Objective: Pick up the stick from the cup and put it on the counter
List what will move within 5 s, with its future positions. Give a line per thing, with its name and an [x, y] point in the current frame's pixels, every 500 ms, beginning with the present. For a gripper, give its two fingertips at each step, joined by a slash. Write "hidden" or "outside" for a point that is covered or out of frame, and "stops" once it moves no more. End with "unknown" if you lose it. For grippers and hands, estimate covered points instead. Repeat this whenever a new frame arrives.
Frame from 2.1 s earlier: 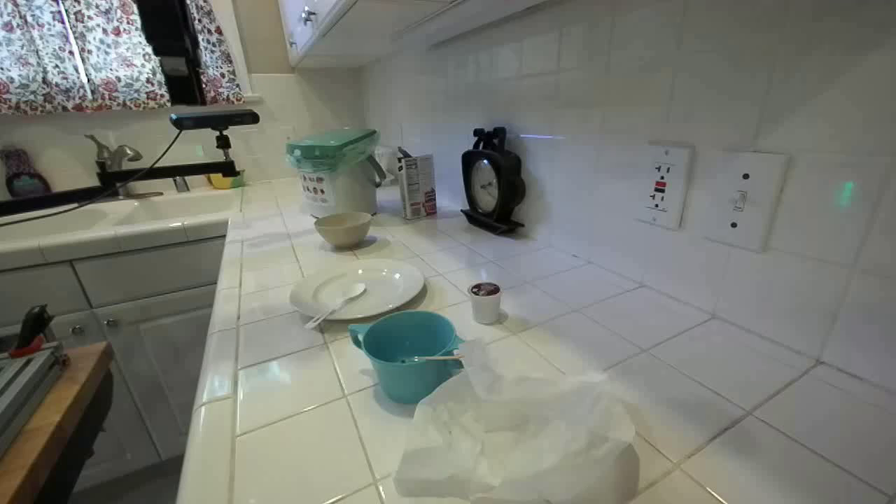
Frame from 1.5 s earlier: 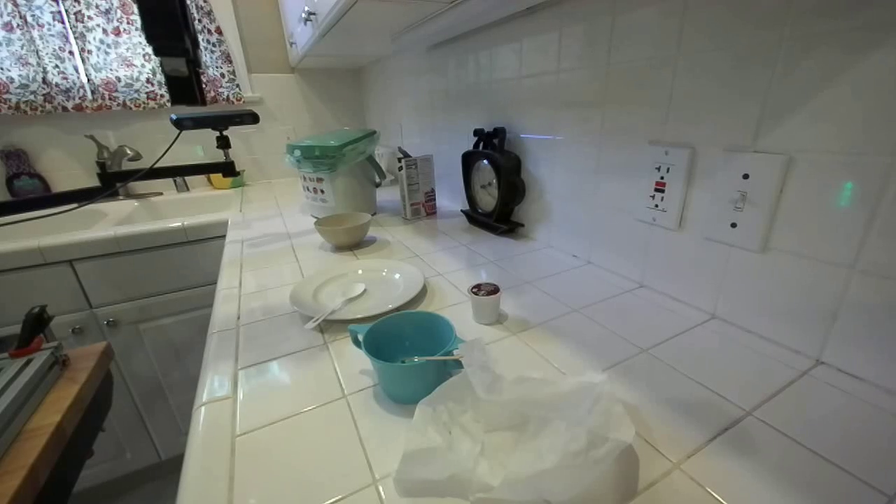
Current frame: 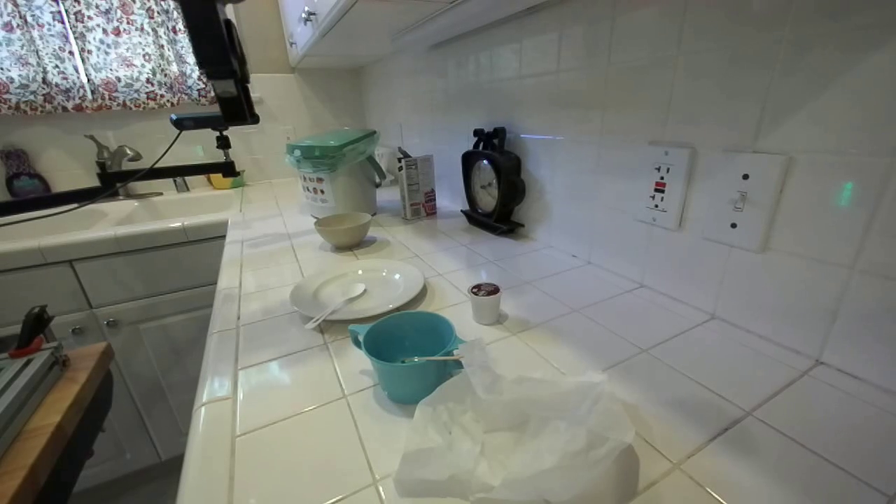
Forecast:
gripper: [237, 121]/[246, 120] [322, 163]/[337, 154] [354, 167]/[394, 165] [324, 159]/[377, 168] [313, 163]/[366, 174] [312, 163]/[366, 174] [264, 212]/[337, 210] [270, 261]/[354, 240] [331, 294]/[404, 260] [347, 343]/[422, 301] [359, 370]/[418, 333]

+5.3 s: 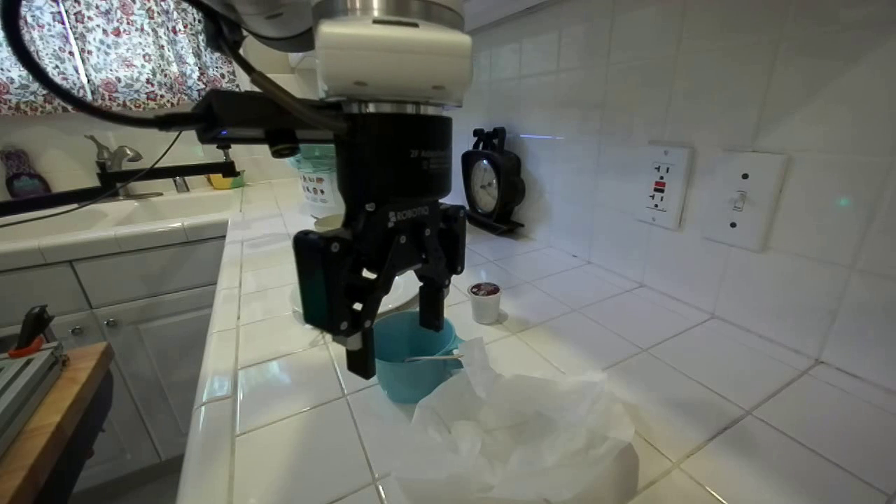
thin wooden stick: [424, 360] [424, 360] [424, 360] [422, 361] [398, 371] [403, 349] [396, 297] [401, 262] [434, 281] [441, 306] [432, 319]
teal measuring cup: [410, 356] [410, 356] [410, 356] [406, 357] [345, 382] [339, 389] stops
gripper: [365, 376]/[430, 333] [392, 384]/[441, 346] [398, 398]/[451, 355] [423, 386]/[445, 367] [436, 374]/[437, 373] [443, 345]/[444, 344] [426, 293]/[428, 292] [432, 258]/[434, 257] [464, 282]/[465, 281] [470, 310]/[471, 309] [461, 322]/[462, 321]

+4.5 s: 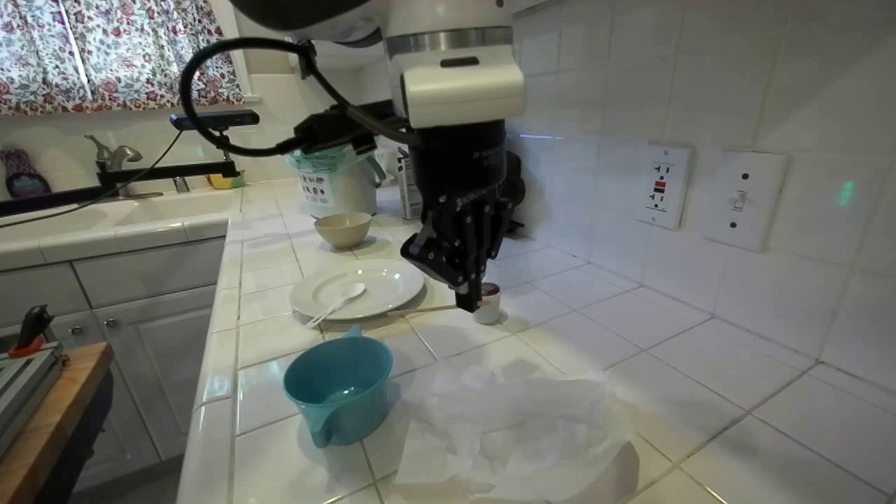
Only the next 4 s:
thin wooden stick: [441, 308] [432, 320] [435, 341] [440, 353] [442, 370] stops
gripper: [469, 310]/[471, 309] [461, 323]/[462, 322] [463, 347]/[464, 346] [473, 359]/[473, 357] [472, 358]/[482, 337] [433, 335]/[460, 290] [322, 278]/[362, 239] [245, 172]/[282, 157] [236, 165]/[273, 152]

